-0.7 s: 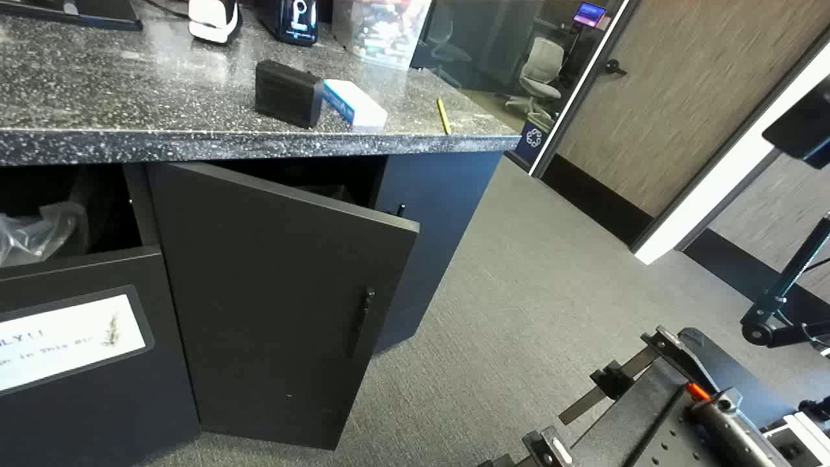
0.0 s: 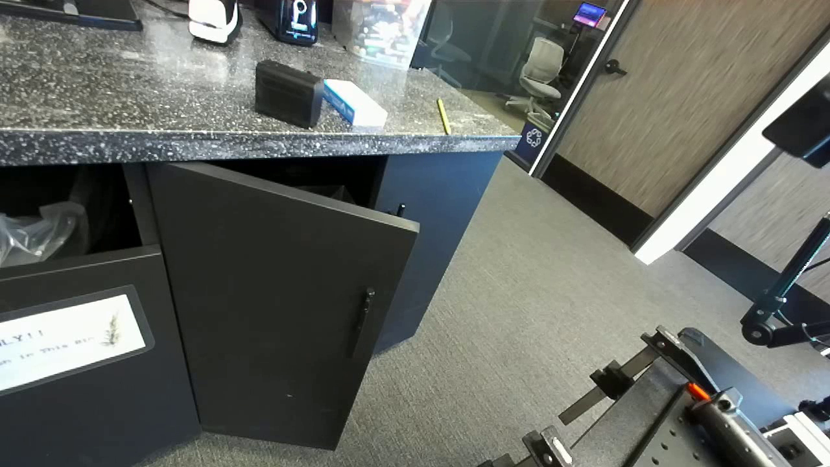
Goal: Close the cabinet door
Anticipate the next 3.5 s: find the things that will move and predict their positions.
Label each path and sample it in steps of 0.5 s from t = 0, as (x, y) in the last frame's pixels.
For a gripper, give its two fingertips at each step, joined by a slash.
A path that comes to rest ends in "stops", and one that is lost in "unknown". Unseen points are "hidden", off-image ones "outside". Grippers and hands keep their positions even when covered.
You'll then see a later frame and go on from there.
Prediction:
black cabinet door: (275, 305) (275, 305) (275, 305) (274, 302) (272, 291) (268, 280) (262, 271) (262, 271)
robot gripper: outside outside (476, 245)/(545, 253) (370, 253)/(441, 264) (341, 233)/(407, 241) (352, 227)/(414, 231) (357, 207)/(417, 211) (327, 215)/(393, 221)

